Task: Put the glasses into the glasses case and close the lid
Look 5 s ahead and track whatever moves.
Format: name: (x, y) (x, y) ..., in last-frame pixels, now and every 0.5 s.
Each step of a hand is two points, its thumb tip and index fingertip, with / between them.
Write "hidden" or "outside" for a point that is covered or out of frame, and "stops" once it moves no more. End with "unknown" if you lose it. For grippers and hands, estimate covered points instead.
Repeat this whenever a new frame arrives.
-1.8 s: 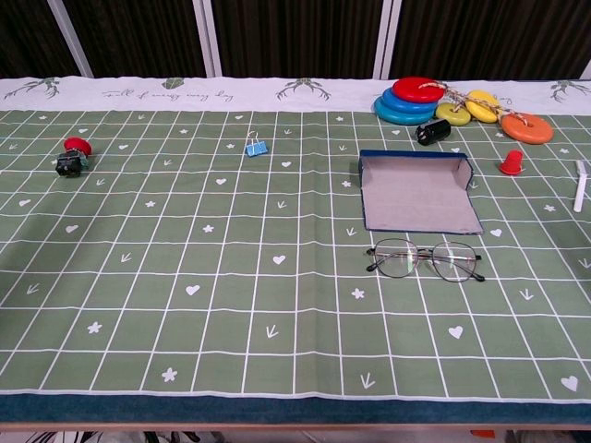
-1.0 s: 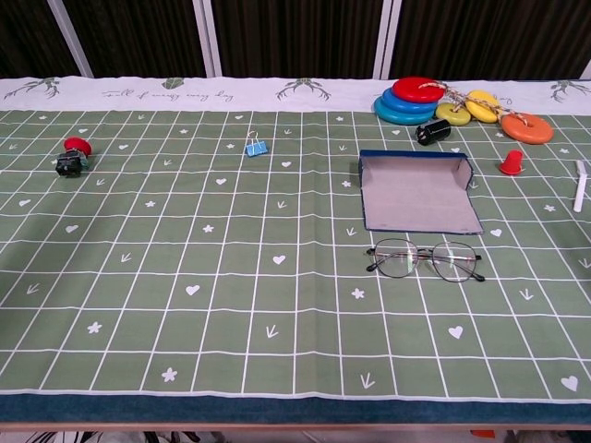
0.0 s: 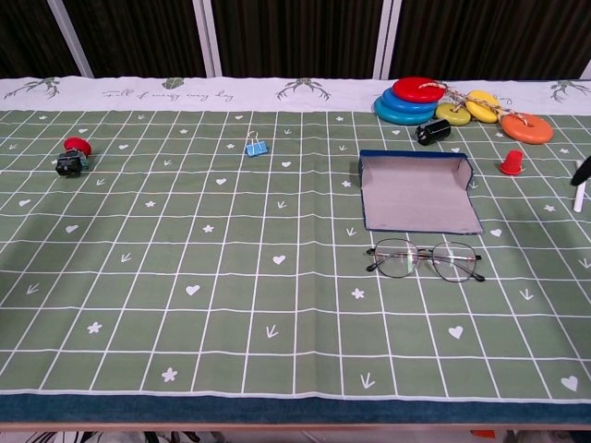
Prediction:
black wire-frame glasses: (426, 260) (426, 260) (426, 260) (426, 260) (426, 260) (426, 259) (425, 256) (423, 254) (422, 254) (418, 255) (414, 240)
right robot hand: (589, 221)/(573, 184) (509, 248)/(493, 215) (452, 252)/(443, 227) (433, 249)/(428, 233) (425, 252)/(424, 240) (420, 253)/(422, 242) (419, 249)/(421, 242) (417, 247)/(420, 243) (416, 246)/(418, 242) (413, 246)/(415, 243) (411, 231)/(412, 227)

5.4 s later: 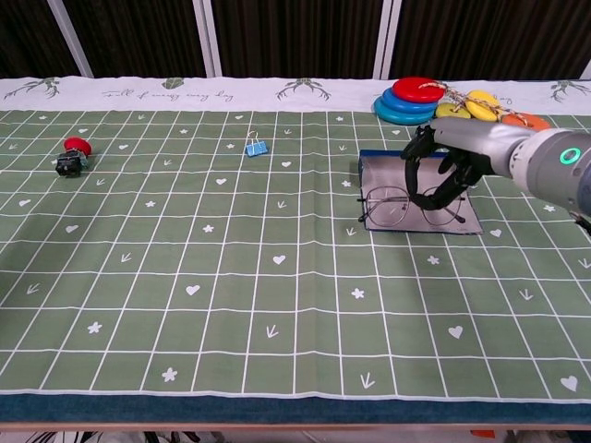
black wire-frame glasses: (413, 206) (418, 167) (426, 163) (427, 170) (423, 174) (418, 172) (416, 175) stops
right robot hand: (411, 197)/(413, 193) (414, 159)/(416, 155) (424, 158)/(426, 154) (424, 164)/(426, 160) (419, 169)/(420, 165) (415, 166)/(417, 162) (415, 167)/(415, 161) (415, 160)/(408, 137) (420, 165)/(406, 125) (431, 192)/(415, 163) (432, 194)/(415, 174)

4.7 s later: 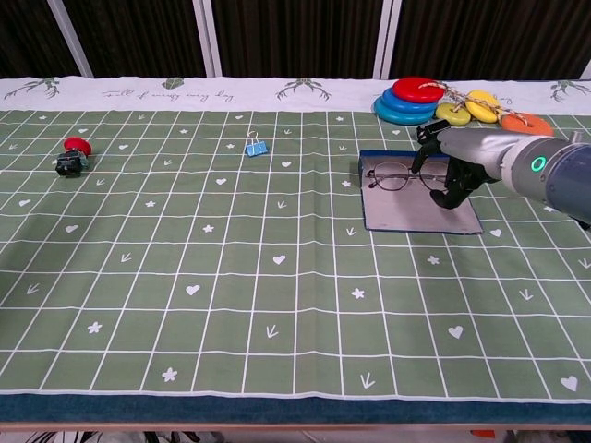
right robot hand: (431, 193)/(414, 172) (432, 195)/(416, 175) (432, 195)/(417, 176) (431, 194)/(417, 173) (430, 193)/(414, 167) (437, 211)/(414, 158) (431, 225)/(406, 153) (425, 234)/(403, 170) (425, 236)/(406, 181) (428, 238)/(412, 184) (428, 235)/(413, 187)

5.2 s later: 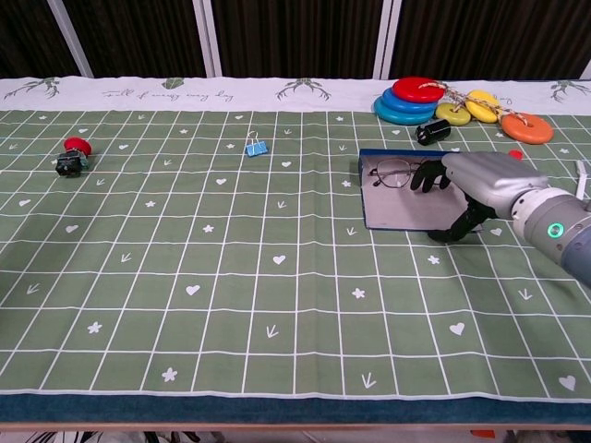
black wire-frame glasses: (417, 172) (416, 166) (413, 159) (411, 154) (411, 154) (411, 154) (408, 159) (397, 179) hidden hidden hidden
navy blue glasses case: (418, 190) (417, 181) (415, 168) (413, 160) (413, 160) (413, 160) (411, 165) (402, 182) (394, 190) (388, 177) (390, 169)
right robot hand: (428, 234)/(413, 188) (428, 219)/(415, 189) (424, 197)/(412, 173) (413, 184)/(405, 165) (408, 178)/(405, 169) (406, 177)/(408, 170) (406, 180)/(407, 172) (400, 189)/(399, 178) (392, 186)/(390, 173) (385, 167)/(385, 152) (386, 159)/(388, 145)

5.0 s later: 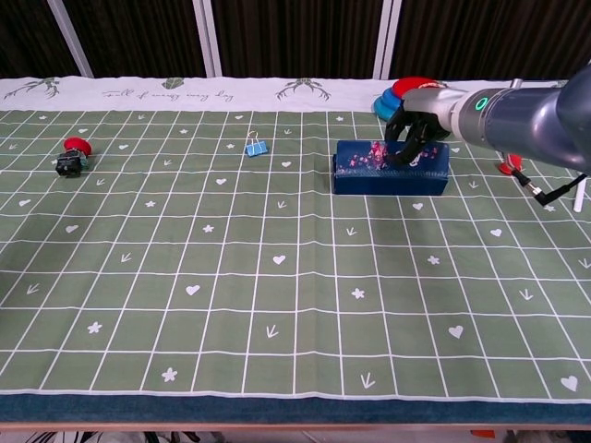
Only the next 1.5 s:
right robot hand: (386, 159)/(389, 145) (387, 145)/(379, 128) (409, 136)/(403, 72) (495, 125)/(481, 22)

